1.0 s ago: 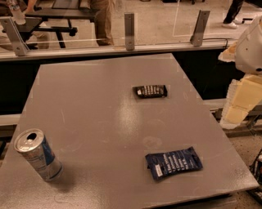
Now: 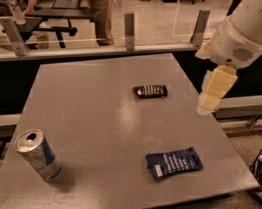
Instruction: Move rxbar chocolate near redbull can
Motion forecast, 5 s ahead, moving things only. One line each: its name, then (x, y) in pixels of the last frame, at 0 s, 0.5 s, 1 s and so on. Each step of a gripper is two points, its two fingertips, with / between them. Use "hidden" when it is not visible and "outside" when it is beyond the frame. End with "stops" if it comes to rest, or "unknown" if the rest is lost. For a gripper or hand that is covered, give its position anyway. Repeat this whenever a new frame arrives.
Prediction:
black chocolate RXBAR: (151, 91) (151, 91) (151, 91) (151, 91) (151, 91) (151, 92) (150, 94) (146, 98) (133, 105) (115, 118) (97, 133)
robot gripper: (203, 111)/(198, 55) (179, 107)/(176, 58) (164, 106)/(161, 63) (154, 106)/(151, 68) (152, 105)/(149, 75) (150, 102)/(147, 82) (148, 100)/(146, 87) (143, 100)/(141, 91) (131, 100)/(129, 96) (112, 112)/(109, 109) (93, 127)/(89, 122)

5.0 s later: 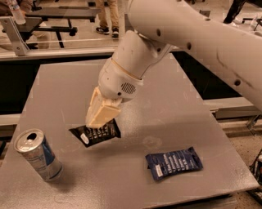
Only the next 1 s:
black chocolate RXBAR: (97, 133) (86, 144) (81, 148)
robot gripper: (93, 127)/(89, 122) (81, 138)/(78, 132) (79, 142)/(73, 132)

